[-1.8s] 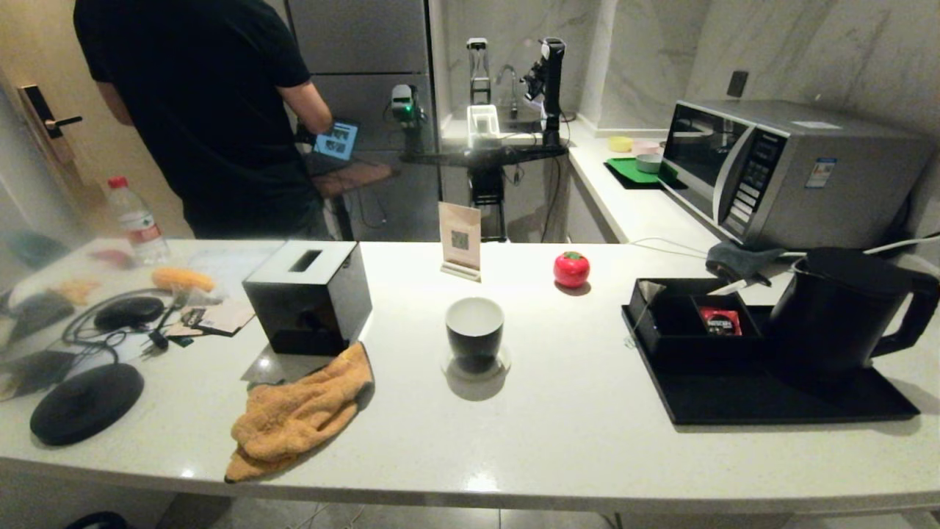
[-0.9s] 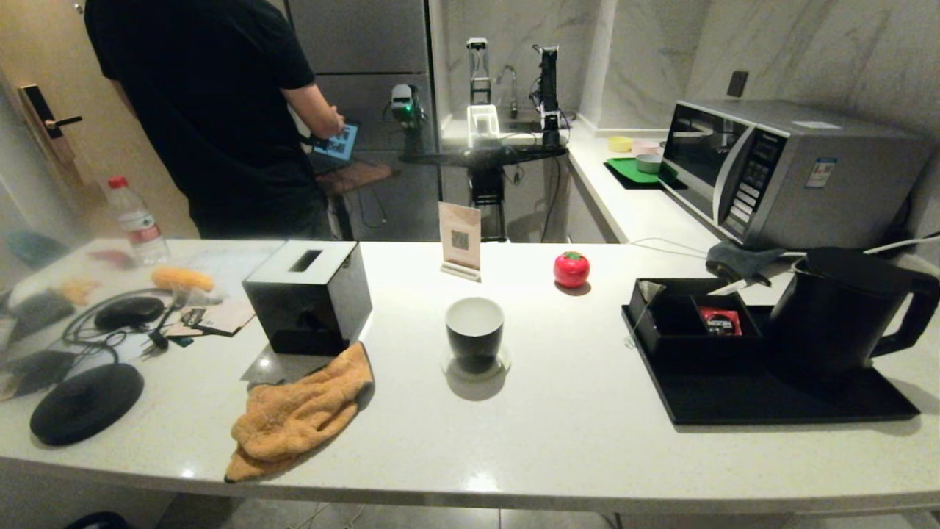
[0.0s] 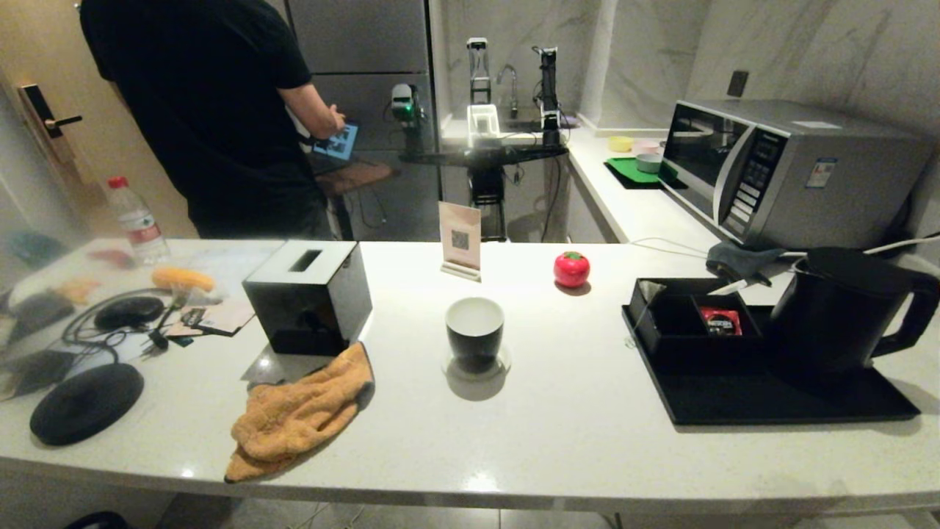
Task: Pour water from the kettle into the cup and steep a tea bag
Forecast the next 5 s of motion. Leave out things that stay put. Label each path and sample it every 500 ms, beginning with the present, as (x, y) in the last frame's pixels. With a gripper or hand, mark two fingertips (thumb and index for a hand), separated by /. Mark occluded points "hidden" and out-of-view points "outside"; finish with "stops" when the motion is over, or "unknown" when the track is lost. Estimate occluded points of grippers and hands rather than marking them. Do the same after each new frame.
person's right hand: (333, 110)/(345, 118) (332, 110)/(344, 118) (333, 112)/(345, 120) (336, 109)/(347, 118) (321, 97)/(330, 100) (311, 107)/(318, 112) (307, 118)/(313, 126) (318, 122)/(323, 128) (329, 125)/(333, 131) (335, 122)/(339, 129) (340, 121)/(340, 128)
robot's right gripper: outside outside outside outside (939, 346)/outside (922, 331)/outside (911, 320)/outside (895, 317)/outside (888, 306)/outside (882, 294)/outside (862, 292)/(924, 291)

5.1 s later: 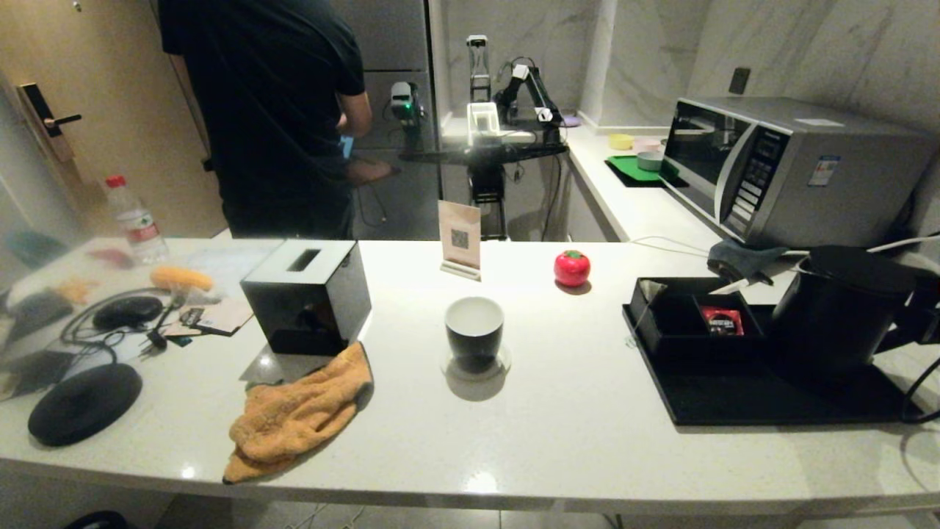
black electric kettle: (849, 312) (852, 313) (854, 314) (858, 315) (862, 320) (864, 325) (868, 318) (865, 301) (840, 281) (796, 269) (760, 269)
person's right hand: (341, 121)/(339, 128) (345, 122)/(341, 128) (348, 123)/(344, 129) (351, 123)/(346, 129) (353, 124)/(348, 130) (355, 125)/(350, 132) (355, 125)/(350, 132) (357, 124)/(358, 129) (358, 123)/(366, 126) stops
robot's right gripper: (861, 292)/(923, 291) (866, 280)/(927, 279) (872, 276)/(928, 274) (892, 274)/(910, 273) (894, 277)/(912, 276) (898, 280)/(917, 279) (921, 262)/outside (924, 242)/outside (883, 228)/(904, 229) (840, 210)/(862, 211) (808, 210)/(831, 211)

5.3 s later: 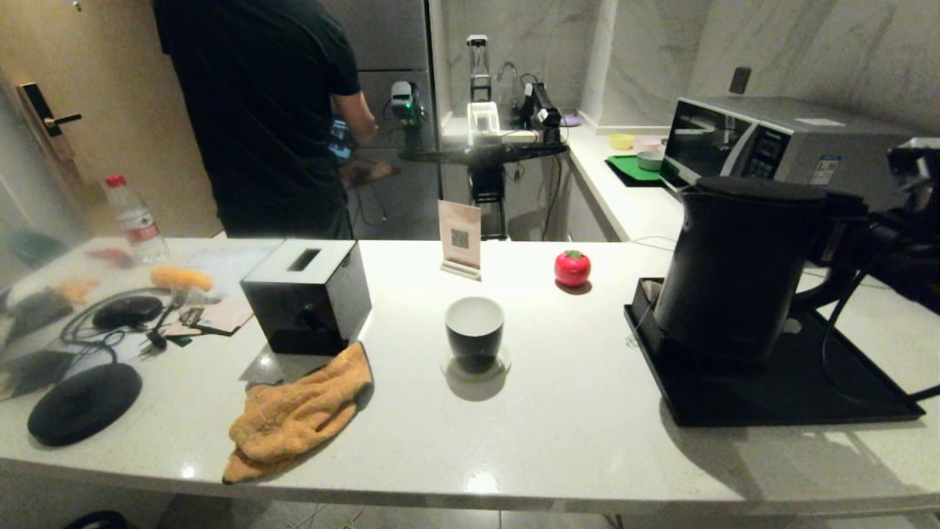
black electric kettle: (746, 270) (709, 273) (677, 280) (642, 282) (630, 273) (618, 266) (607, 269) (596, 271) (585, 275) (574, 284) (568, 292)
person's right hand: (360, 123)/(372, 126) (371, 125)/(383, 126) (374, 127)/(385, 130) (374, 127)/(385, 131) (374, 124)/(384, 128) (371, 122)/(381, 123) (364, 115)/(373, 113) (357, 108)/(365, 104) (349, 103)/(356, 96) (335, 101)/(342, 96) (325, 103)/(333, 99)
robot's right gripper: (802, 211)/(826, 212) (770, 214)/(796, 214) (731, 219)/(756, 217) (688, 218)/(711, 214) (674, 206)/(697, 201) (659, 199)/(681, 193) (651, 200)/(672, 192) (630, 199)/(651, 189) (613, 196)/(632, 184) (595, 205)/(613, 192) (585, 212)/(602, 198)

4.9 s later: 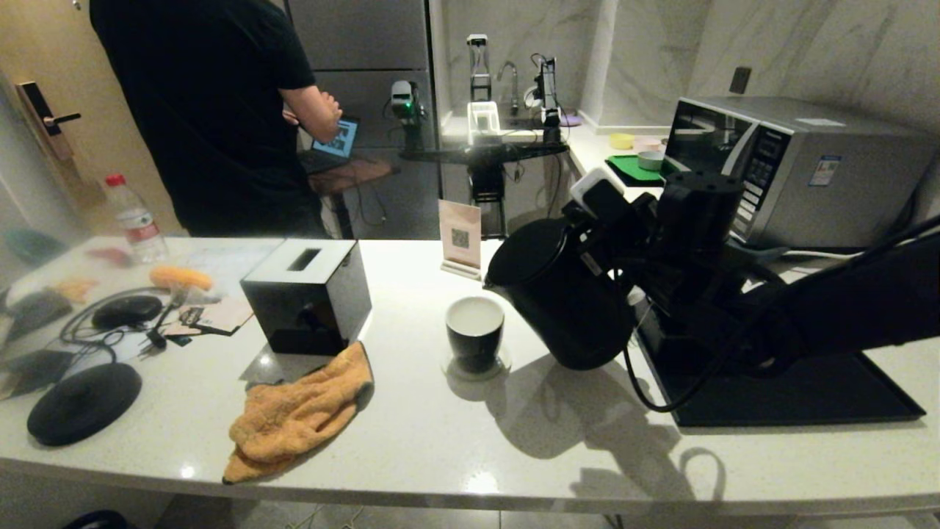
person's right hand: (325, 100)/(332, 96) (326, 110)/(335, 109) (328, 120)/(339, 122) (328, 121)/(340, 124) (323, 94)/(333, 91) (314, 83)/(324, 77) (314, 90)/(322, 79) (313, 112)/(329, 103) (319, 116)/(334, 109) (325, 120)/(340, 113) (332, 123)/(345, 118)

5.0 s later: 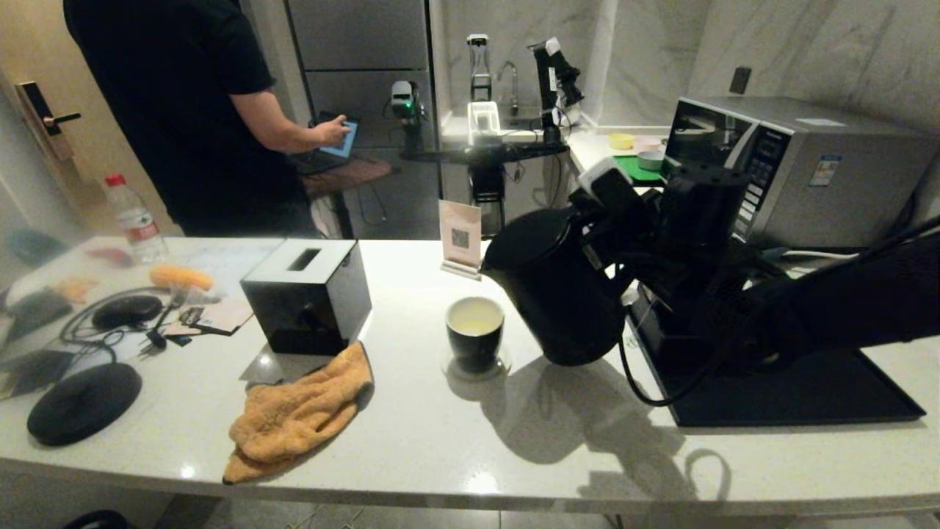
black electric kettle: (562, 284) (601, 260) (665, 240) (773, 231) (853, 227) (885, 240) (880, 263) (865, 295) (855, 305) (845, 305) (840, 302)
person's right hand: (332, 123)/(345, 118) (329, 125)/(342, 119) (326, 124)/(340, 118) (322, 116)/(337, 108) (310, 97)/(319, 88) (297, 90)/(306, 82) (291, 108)/(299, 107) (287, 139)/(297, 146) stops
robot's right gripper: (589, 205)/(606, 194) (625, 188)/(645, 180) (716, 175)/(740, 172) (850, 178)/(879, 179) outside outside outside outside outside (913, 276)/(939, 282) (909, 271)/(935, 276)

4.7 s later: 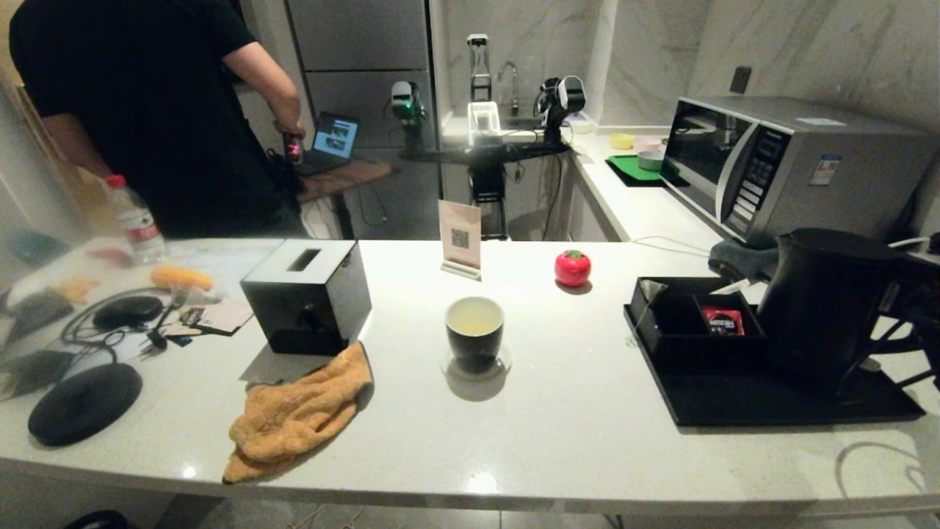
person's right hand: (284, 129)/(298, 137) (286, 137)/(301, 144) (289, 156)/(303, 165) (292, 178)/(306, 190) (295, 200)/(308, 214) (303, 214)/(315, 228) (312, 226)/(324, 239) outside outside (191, 216)/(211, 218) (188, 210)/(210, 215)
robot's right gripper: (909, 274)/(936, 279) (911, 273)/(938, 278) (909, 278)/(935, 283) (908, 279)/(934, 285) (899, 287)/outside (884, 292)/outside (880, 305)/outside (888, 328)/outside (901, 365)/outside outside outside

